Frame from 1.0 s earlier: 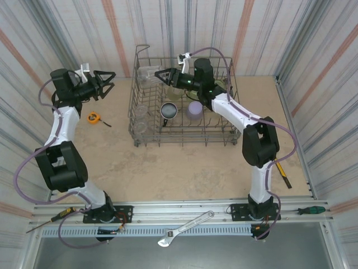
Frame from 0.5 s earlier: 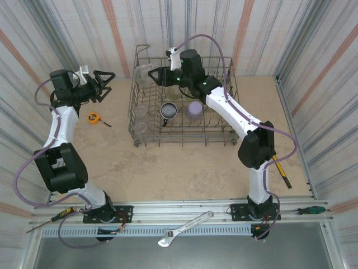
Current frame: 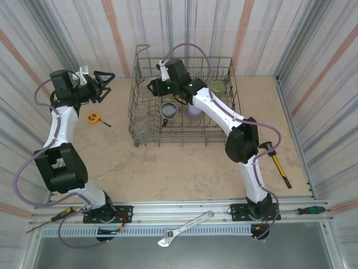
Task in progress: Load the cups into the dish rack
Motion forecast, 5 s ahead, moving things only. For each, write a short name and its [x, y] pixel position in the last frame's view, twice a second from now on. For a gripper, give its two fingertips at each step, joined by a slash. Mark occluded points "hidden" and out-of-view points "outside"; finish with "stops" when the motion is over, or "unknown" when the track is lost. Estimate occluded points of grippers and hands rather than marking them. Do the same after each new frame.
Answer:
clear plastic cup: [147, 87] [144, 93] [143, 96] stops
robot's left gripper: [110, 89]/[114, 76] [110, 89]/[114, 76] [110, 89]/[114, 76] [110, 89]/[114, 76] [110, 89]/[114, 76] [110, 89]/[114, 76] [110, 89]/[113, 76] [109, 90]/[113, 77] [104, 95]/[112, 82] [103, 105]/[118, 96] [96, 119]/[114, 112]
robot's right gripper: [149, 87]/[160, 84] [144, 90]/[156, 86] [145, 96]/[156, 91] [145, 97]/[156, 92] [142, 101]/[155, 94] [140, 99]/[155, 93] [140, 89]/[157, 84] [152, 77]/[171, 71] [187, 83]/[207, 80] [229, 86]/[250, 88] [253, 106]/[273, 113]

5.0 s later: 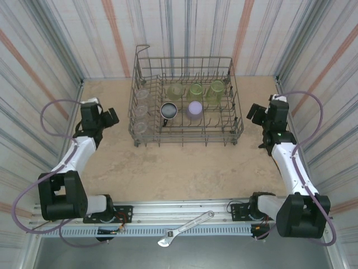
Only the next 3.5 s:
robot's left gripper: [96, 119]/[114, 112] [100, 128]/[120, 125] [104, 126]/[123, 124] [106, 125]/[125, 124] stops
robot's right gripper: [253, 106]/[272, 113] [257, 113]/[276, 121] [255, 118]/[274, 125] [253, 121]/[272, 128] [250, 122]/[269, 128] [244, 122]/[263, 126] stops

